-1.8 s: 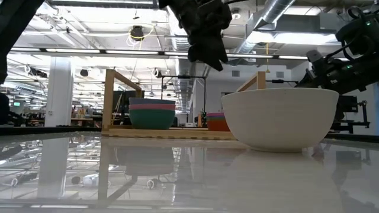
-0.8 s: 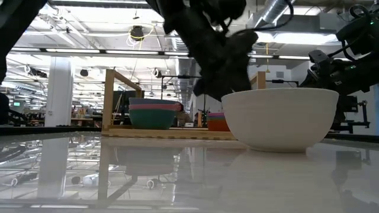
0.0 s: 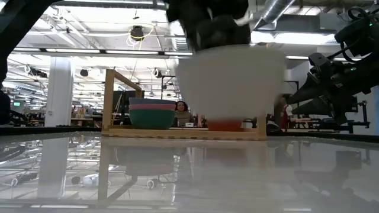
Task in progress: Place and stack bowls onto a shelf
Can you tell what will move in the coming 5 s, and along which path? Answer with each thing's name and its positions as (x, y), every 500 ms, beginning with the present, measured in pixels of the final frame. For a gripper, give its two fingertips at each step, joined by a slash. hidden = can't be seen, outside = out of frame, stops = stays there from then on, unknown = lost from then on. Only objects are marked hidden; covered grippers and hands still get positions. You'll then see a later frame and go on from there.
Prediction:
large white bowl: (231, 83) (185, 73) (166, 84) (153, 94) (150, 99) (150, 101) stops
robot's left gripper: (241, 96)/(241, 96) (205, 63)/(204, 63) (182, 72)/(182, 72) (174, 85)/(174, 85) (172, 89)/(172, 89) (175, 89)/(172, 89) (170, 74)/(168, 76) (169, 83)/(169, 83) (169, 85)/(169, 85) (182, 18)/(182, 18) outside
robot's right gripper: (289, 99)/(294, 109) (289, 99)/(294, 109) (288, 98)/(294, 109) (288, 100)/(295, 109) (288, 100)/(295, 109) (288, 100)/(295, 109) (288, 100)/(295, 109) (288, 100)/(295, 109) (288, 100)/(295, 109) (282, 84)/(286, 94) (284, 6)/(283, 20)

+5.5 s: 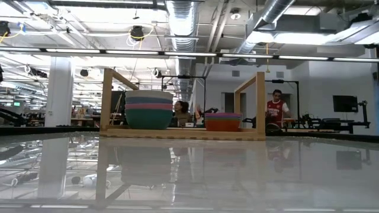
robot's left gripper: outside outside outside outside (113, 38)/(113, 38) (111, 40)/(111, 40) (112, 50)/(112, 50) (110, 64)/(110, 64) stops
robot's right gripper: outside outside outside (313, 25)/(302, 40) (315, 48)/(304, 61) (313, 50)/(302, 61) (309, 52)/(300, 62) stops

